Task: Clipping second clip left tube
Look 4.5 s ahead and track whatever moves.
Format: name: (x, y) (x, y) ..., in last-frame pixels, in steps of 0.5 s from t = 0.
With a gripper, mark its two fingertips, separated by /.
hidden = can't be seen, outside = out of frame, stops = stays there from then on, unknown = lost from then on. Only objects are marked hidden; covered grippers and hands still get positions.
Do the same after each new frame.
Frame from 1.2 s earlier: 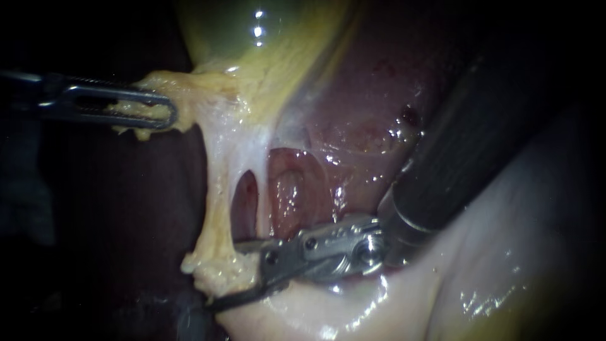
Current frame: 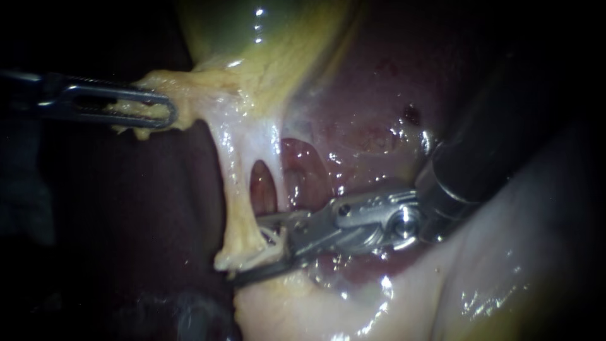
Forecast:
white surgical clip: (262, 247) (258, 239) (253, 234) (240, 239) (233, 244) (227, 250) (217, 262) (210, 267) stops
yellowish tissue tube: (239, 205) (238, 201) (238, 199) (234, 199) (231, 201) (228, 203) (223, 209) stops
right gripper: (230, 280)/(230, 234) (225, 272)/(229, 222) (219, 265)/(224, 214) (208, 269)/(209, 223) (200, 275)/(201, 229) (194, 280)/(195, 235) (182, 293)/(181, 247) (172, 299)/(174, 251) (172, 291)/(173, 257) (175, 278)/(173, 265)

